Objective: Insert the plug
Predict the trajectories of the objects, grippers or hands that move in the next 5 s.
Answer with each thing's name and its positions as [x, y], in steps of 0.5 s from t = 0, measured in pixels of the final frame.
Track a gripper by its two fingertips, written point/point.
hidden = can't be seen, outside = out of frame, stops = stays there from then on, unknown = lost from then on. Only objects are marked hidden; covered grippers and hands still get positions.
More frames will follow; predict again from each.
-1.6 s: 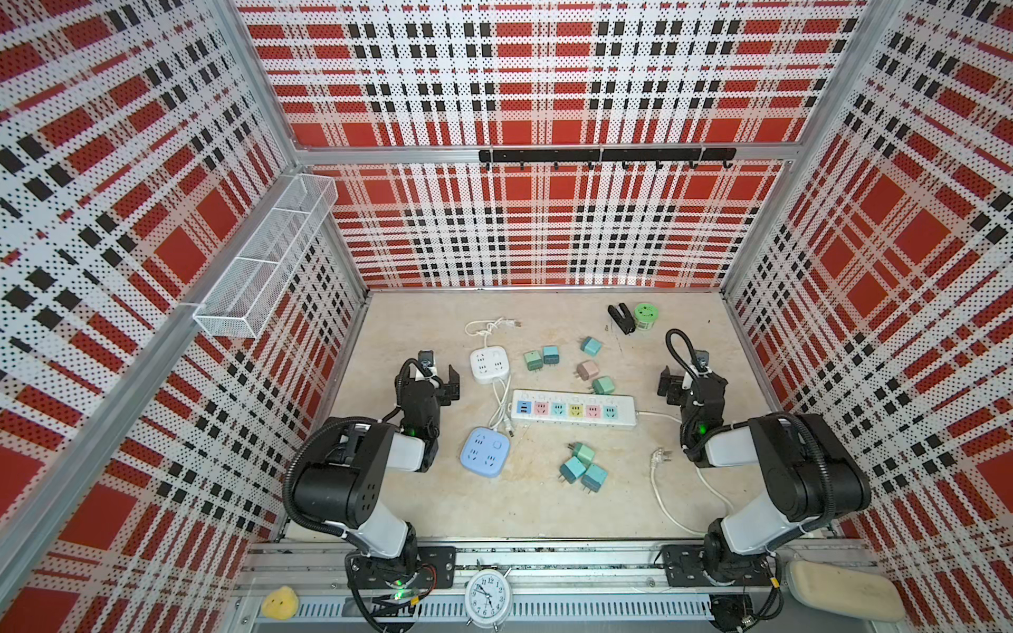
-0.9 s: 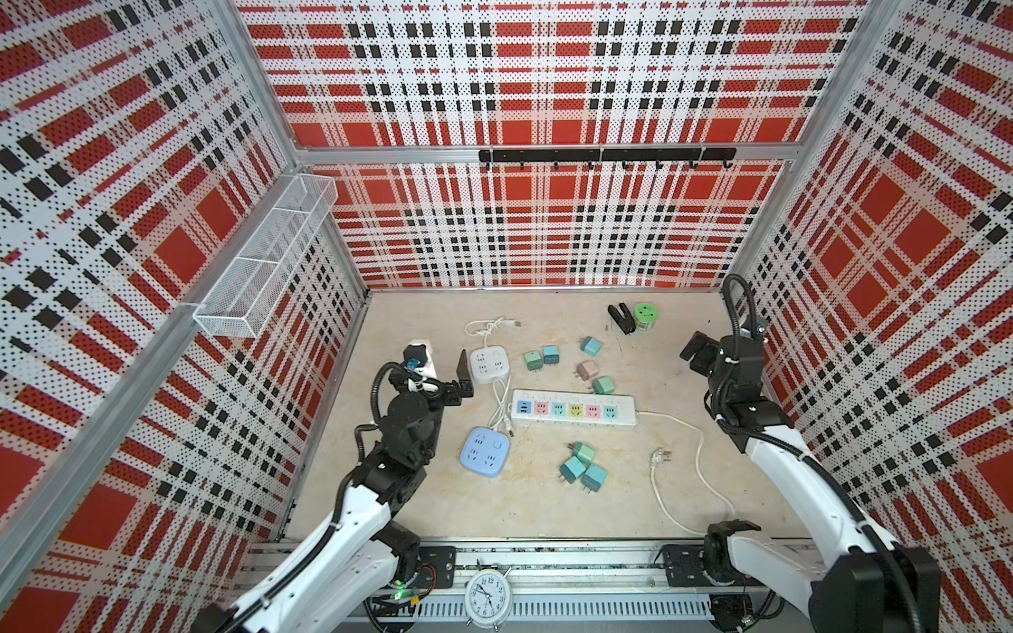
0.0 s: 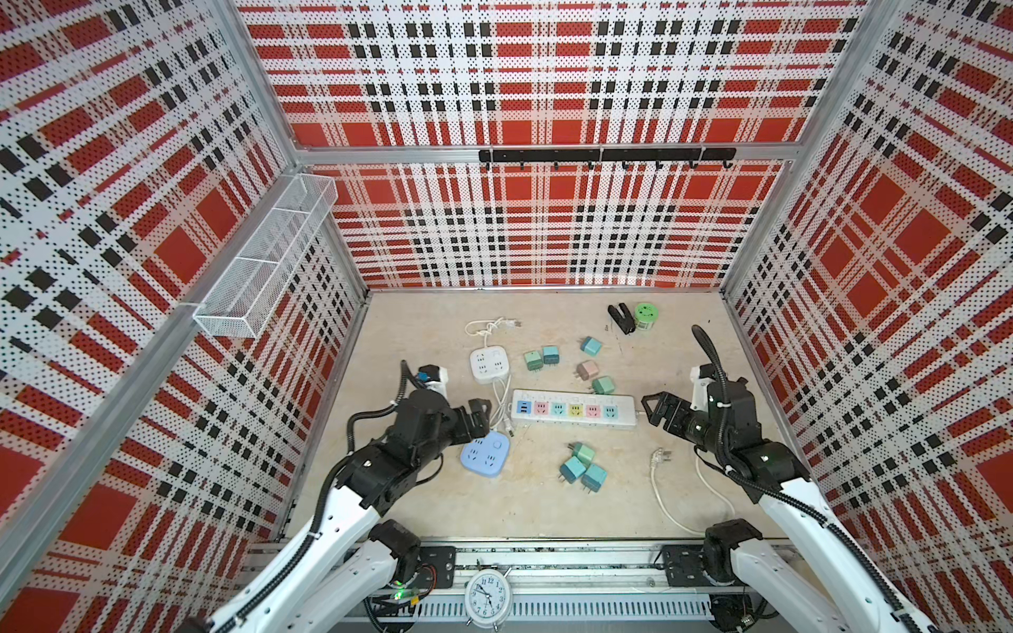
robot's left gripper: [451, 412]/[489, 404] [492, 402]/[530, 399] [511, 404]/[548, 403] [514, 404]/[551, 404] [516, 405]/[553, 406] [529, 411]/[565, 417] [536, 429]/[573, 438] [529, 427]/[568, 434] [475, 379]/[515, 370] [460, 390]/[501, 389] [451, 373]/[492, 371]
robot's right gripper: [644, 400]/[674, 413] [631, 405]/[656, 418] [627, 407]/[651, 419] [623, 410]/[646, 421] [618, 409]/[639, 419] [627, 412]/[648, 422] [618, 428]/[639, 436] [623, 429]/[647, 438] [611, 444]/[631, 445] [597, 464]/[601, 463] [580, 458]/[583, 457]

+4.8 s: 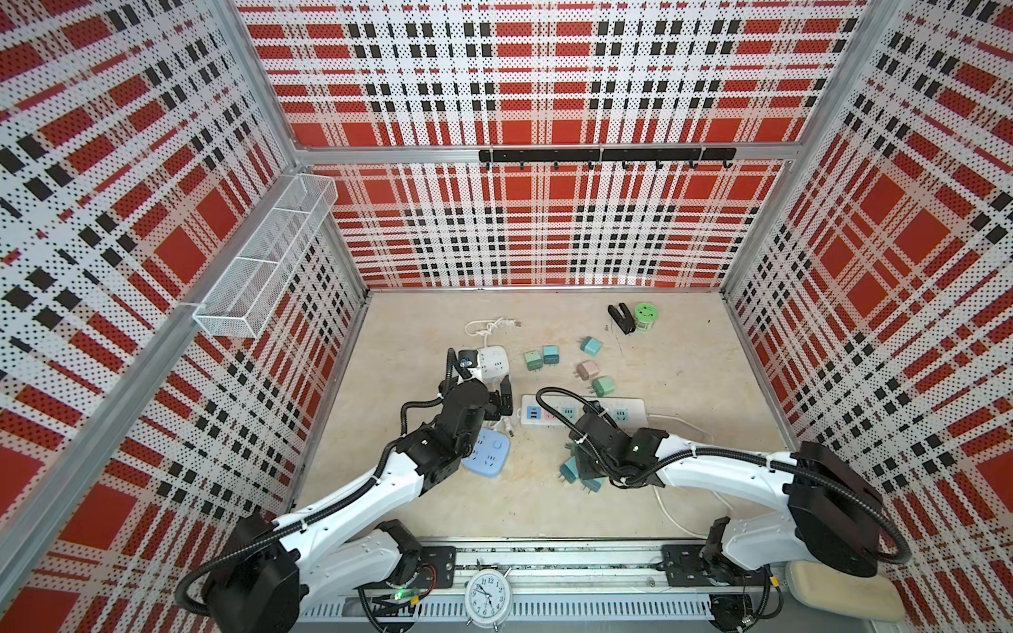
light green cube plug: [582, 454] hidden [579, 445] [579, 445] hidden hidden hidden hidden hidden hidden [576, 377]
robot's left gripper: [465, 376]/[506, 378] [435, 378]/[474, 371] [437, 378]/[476, 371] [437, 378]/[476, 371] [438, 378]/[477, 372] [439, 378]/[478, 372] [440, 379]/[479, 373] [440, 379]/[479, 373] [441, 379]/[480, 373] [441, 379]/[480, 373] [448, 382]/[486, 385]
robot's right gripper: [584, 457]/[588, 457] [585, 451]/[590, 450] [588, 440]/[599, 439] [576, 429]/[603, 428] [567, 436]/[594, 435] [573, 434]/[589, 434] [574, 435]/[589, 434] [573, 439]/[587, 438] [571, 442]/[585, 440] [574, 441]/[584, 440] [569, 388]/[579, 385]

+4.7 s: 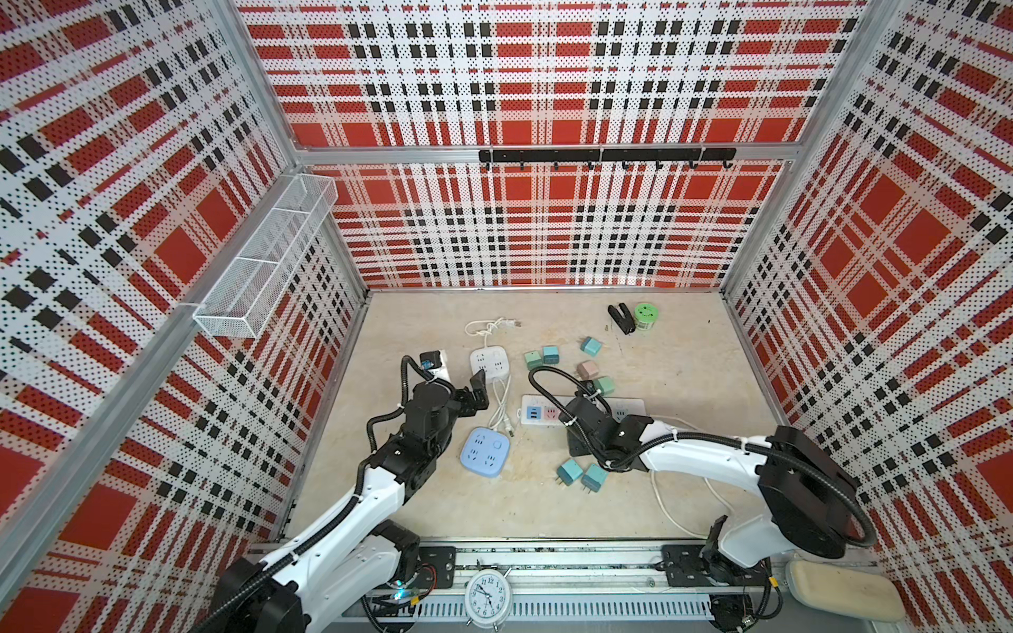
light green cube plug: hidden [576, 377] [563, 406] [565, 434] [570, 455] [571, 462] [569, 462] [568, 459] [568, 457] [567, 454] [560, 430]
robot's left gripper: [443, 377]/[482, 373] [466, 379]/[500, 389] [532, 397]/[550, 423] [553, 420]/[560, 444] [562, 436]/[566, 465] [568, 447]/[570, 476] [571, 456]/[571, 474] [573, 455]/[573, 471] [573, 453]/[573, 467] [571, 447]/[573, 462] [564, 426]/[568, 439]
robot's right gripper: [575, 430]/[586, 429] [569, 382]/[579, 377] [559, 419]/[566, 410] [559, 445]/[563, 433] [571, 462]/[574, 448] [570, 473]/[571, 458] [566, 476]/[566, 461] [566, 472]/[566, 457] [566, 470]/[566, 456] [559, 471]/[561, 444] [572, 435]/[593, 397]

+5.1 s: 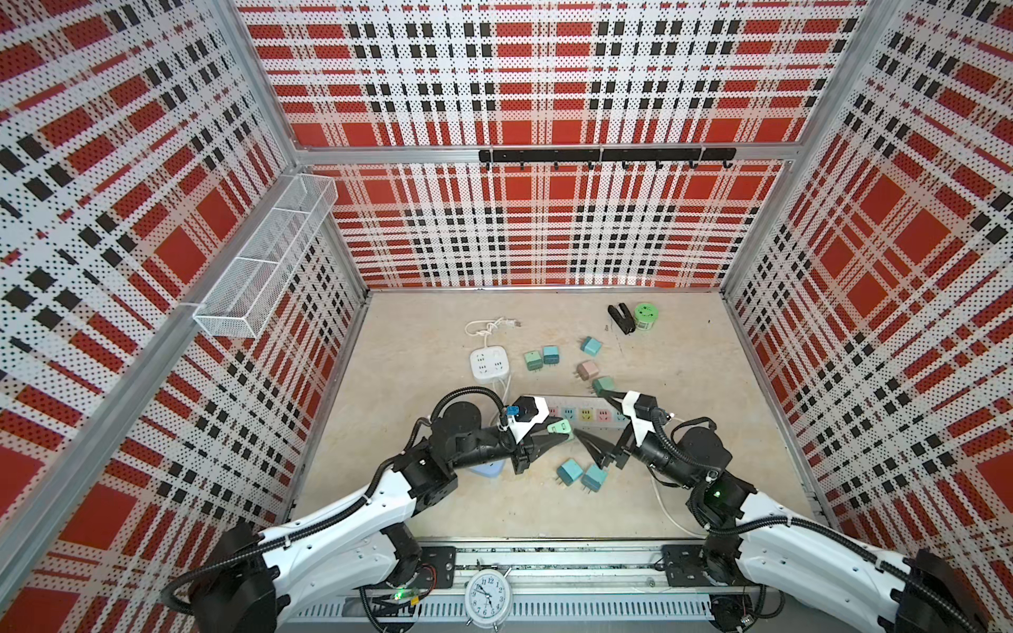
light green cube plug: [559, 427] [579, 442] [619, 414] [620, 397] [623, 396] [603, 409] [565, 417] [541, 415] [538, 415] [570, 415] [600, 408]
robot's left gripper: [564, 425]/[568, 437] [585, 443]/[587, 456] [621, 402]/[623, 414] [624, 397]/[626, 406] [632, 396]/[634, 405] [622, 417]/[625, 427] [563, 415]/[568, 426] [541, 411]/[547, 421] [539, 408]/[546, 419] [562, 415]/[568, 426] [615, 400]/[622, 409]
robot's right gripper: [577, 425]/[602, 392] [659, 382]/[700, 386] [683, 391]/[722, 407] [685, 389]/[719, 406] [686, 391]/[715, 406] [646, 374]/[662, 381] [557, 364]/[568, 363] [538, 383]/[548, 381] [532, 404]/[541, 402] [549, 394]/[560, 391] [656, 373]/[669, 377]

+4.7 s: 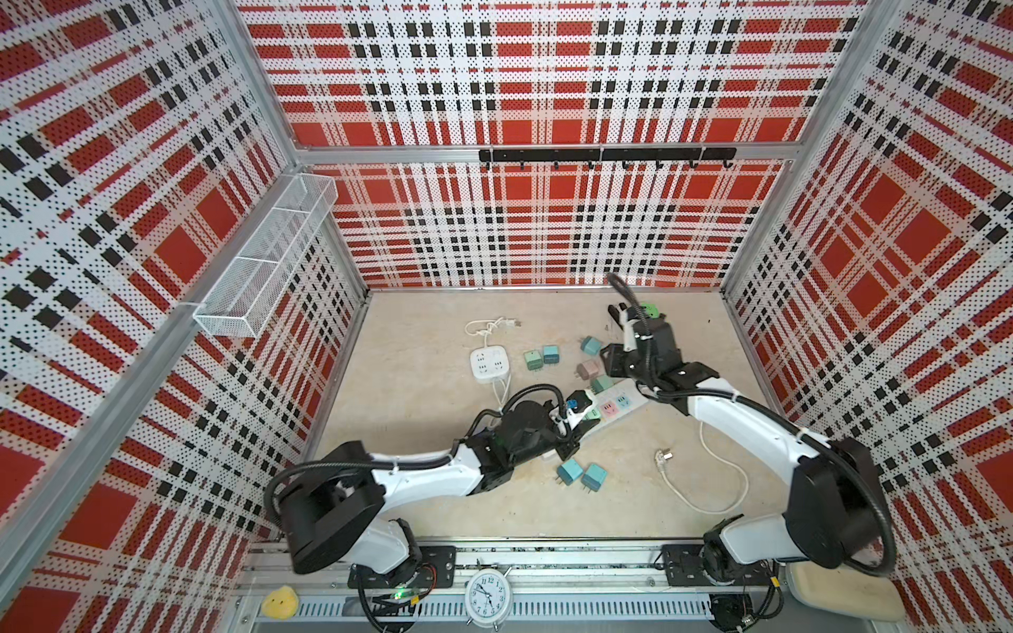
light green cube plug: [590, 415] [609, 402] [628, 389] [623, 386] [621, 385] [623, 387] stops
robot's left gripper: [591, 409]/[598, 419] [623, 390]/[631, 397] [629, 385]/[637, 392] [625, 385]/[633, 391] [622, 381]/[630, 388] [627, 385]/[634, 392] [625, 385]/[632, 392] [622, 388]/[629, 395] [624, 388]/[631, 395] [624, 390]/[631, 398] [620, 393]/[631, 407]
robot's right gripper: [601, 353]/[614, 354] [682, 386]/[695, 392] stops

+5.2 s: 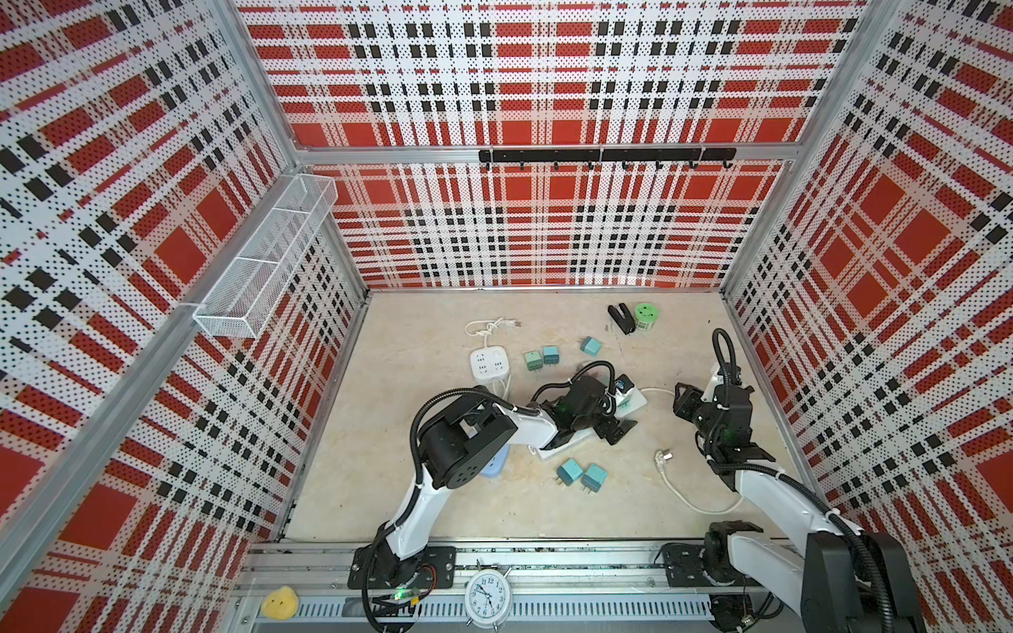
robot's left gripper: [613, 392]/[635, 422] [578, 365]/[612, 396] [436, 395]/[480, 402] [433, 421]/[474, 425] [445, 418]/[486, 426] [434, 414]/[476, 418] [435, 416]/[477, 421] [436, 416]/[478, 421] [437, 416]/[479, 422] [443, 417]/[484, 424] [452, 418]/[492, 430]
robot's right gripper: [679, 385]/[692, 391] [680, 386]/[692, 391] [668, 392]/[679, 396] [611, 431]/[625, 430] [597, 445]/[613, 442] [583, 454]/[605, 449] [582, 473]/[607, 465] [589, 483]/[613, 476] [587, 478]/[604, 473] [591, 476]/[607, 472] [601, 440]/[617, 435]

